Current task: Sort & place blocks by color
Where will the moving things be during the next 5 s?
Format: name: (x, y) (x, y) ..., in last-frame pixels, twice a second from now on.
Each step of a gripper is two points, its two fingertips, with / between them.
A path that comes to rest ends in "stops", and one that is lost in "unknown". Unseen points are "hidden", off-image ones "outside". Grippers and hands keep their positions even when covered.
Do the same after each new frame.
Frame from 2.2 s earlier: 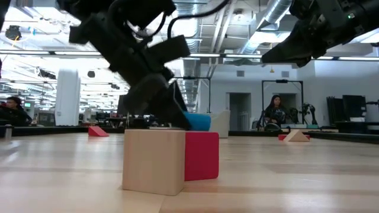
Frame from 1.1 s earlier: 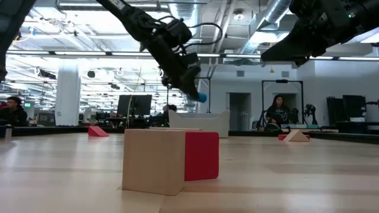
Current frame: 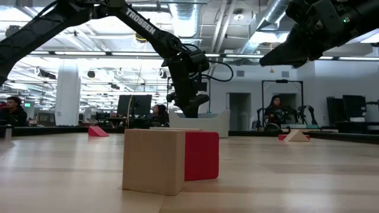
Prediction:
robot's left gripper: (189, 120)/(195, 122) (189, 103)/(195, 108) (178, 82)/(183, 82) (154, 78)/(154, 76) (141, 82)/(142, 81) (136, 86)/(137, 85) (135, 86)/(137, 85) (155, 100)/(155, 102) (169, 112)/(170, 118) (180, 118)/(179, 120) (181, 119)/(179, 121)
robot's right gripper: (260, 62)/(260, 64) (263, 68)/(263, 70) (269, 57)/(269, 59) (245, 32)/(243, 37) (186, 52)/(191, 60) (171, 46)/(177, 54) (175, 59)/(180, 65) (177, 63)/(184, 68) (208, 69)/(213, 72) (208, 78)/(214, 80) (208, 78)/(213, 80)

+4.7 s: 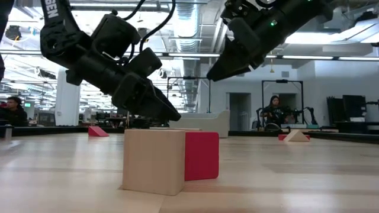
long plain wooden block: (176, 135) (176, 135) (206, 109) (237, 83) (282, 49) (336, 13) hidden hidden hidden hidden hidden
robot's left gripper: (181, 119)/(179, 121) (181, 119)/(179, 121) (190, 142)/(190, 146) (216, 120)/(217, 121) (276, 34)/(280, 31) (365, 16)/(377, 9) outside outside outside outside outside
robot's right gripper: (208, 78)/(214, 80) (208, 78)/(213, 80) (213, 81)/(217, 82) (235, 64)/(239, 64) (273, 20)/(272, 25) (291, 5)/(288, 12) (300, 1)/(296, 9) (300, 3)/(296, 10) (299, 5)/(295, 12) (296, 8)/(292, 14) (298, 32)/(297, 35)

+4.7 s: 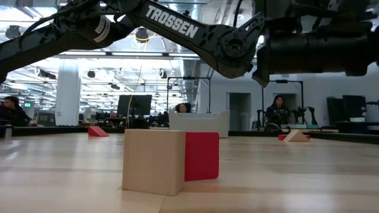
wooden triangular block: (296, 137) (296, 137) (296, 137) (296, 137) (296, 137) (295, 137) (295, 137) (291, 136) (282, 128) (266, 111) (251, 91)
flat red rectangular block: (294, 137) (294, 137) (294, 137) (294, 137) (294, 137) (293, 137) (292, 137) (288, 137) stops
robot's left gripper: outside outside (361, 87)/(363, 87) (252, 51)/(253, 51) (219, 99)/(223, 100) (203, 108)/(208, 111) (204, 107)/(209, 110) (204, 106)/(210, 108) (205, 106)/(210, 108) (208, 100)/(215, 100) (221, 74)/(222, 81)
robot's right gripper: (297, 10)/(293, 16) (304, 45)/(304, 47) (317, 73)/(319, 73) (305, 75)/(306, 75) (297, 113)/(294, 110) (299, 133)/(294, 129) (299, 140)/(293, 136) (294, 139)/(291, 136) (288, 132)/(284, 129) (261, 114)/(258, 114) (256, 87)/(248, 93)

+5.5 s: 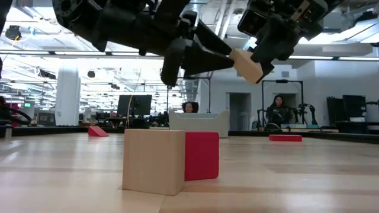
wooden triangular block: (247, 65) (246, 63) (247, 56) (252, 56) (246, 62) (245, 62) (248, 57) (280, 85) (312, 113) (345, 141) (345, 141)
robot's left gripper: (232, 53)/(234, 65) (238, 52)/(238, 57) (240, 50)/(239, 52) (240, 50)/(240, 50) (240, 48)/(240, 48) (240, 48)/(240, 48) (244, 39)/(244, 39) (347, 16)/(347, 16) outside (361, 94)/(375, 93) (341, 131)/(350, 137)
robot's right gripper: (252, 59)/(243, 72) (251, 55)/(242, 69) (250, 48)/(240, 63) (254, 47)/(242, 63) (250, 48)/(237, 70) (256, 64)/(244, 83) (277, 63)/(271, 73) (292, 29)/(288, 40) (296, 44)/(293, 52) (297, 47)/(295, 55) (297, 47)/(295, 55)

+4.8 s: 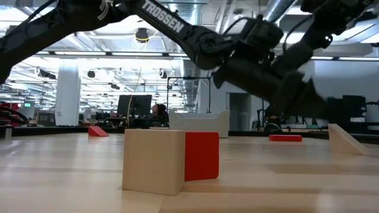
wooden triangular block: (345, 141) (346, 141) (360, 123) hidden hidden hidden hidden hidden hidden hidden hidden
robot's left gripper: (343, 117)/(352, 120) (347, 137)/(354, 143) (353, 130)/(356, 132) (367, 80)/(373, 83) outside outside (365, 61)/(378, 61) (250, 45)/(251, 44) (188, 71)/(185, 67) (188, 77)/(178, 67) (155, 68)/(129, 49)
robot's right gripper: (297, 47)/(295, 55) (296, 47)/(295, 55) (298, 48)/(296, 56) (300, 48)/(298, 56) (296, 45)/(294, 53) (297, 45)/(295, 53) (302, 59)/(299, 65) (296, 48)/(292, 58) (262, 54)/(257, 67) (237, 86)/(233, 96) (245, 102)/(244, 114)

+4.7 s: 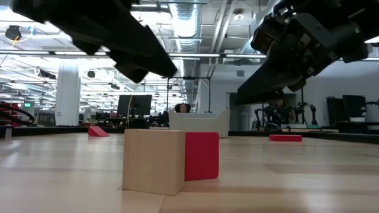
plain wooden cube: (154, 162) (154, 162) (154, 162) (154, 162) (163, 132) (192, 7) (206, 9) (246, 18) (327, 38) hidden hidden
robot's left gripper: (174, 72)/(157, 52) (155, 95)/(124, 84) (157, 111)/(121, 100) (165, 145)/(138, 149) (154, 144)/(150, 145) outside (209, 2)/outside (209, 5)/outside (197, 41)/(201, 31) (190, 56)/(194, 47) (186, 66)/(189, 58)
robot's right gripper: (239, 93)/(234, 104) (244, 88)/(243, 104) (238, 65)/(239, 84) (238, 67)/(239, 85) (238, 65)/(238, 83) (241, 18)/(234, 46) outside/(218, 26) (215, 10)/(215, 16) (292, 21)/(290, 27) outside outside

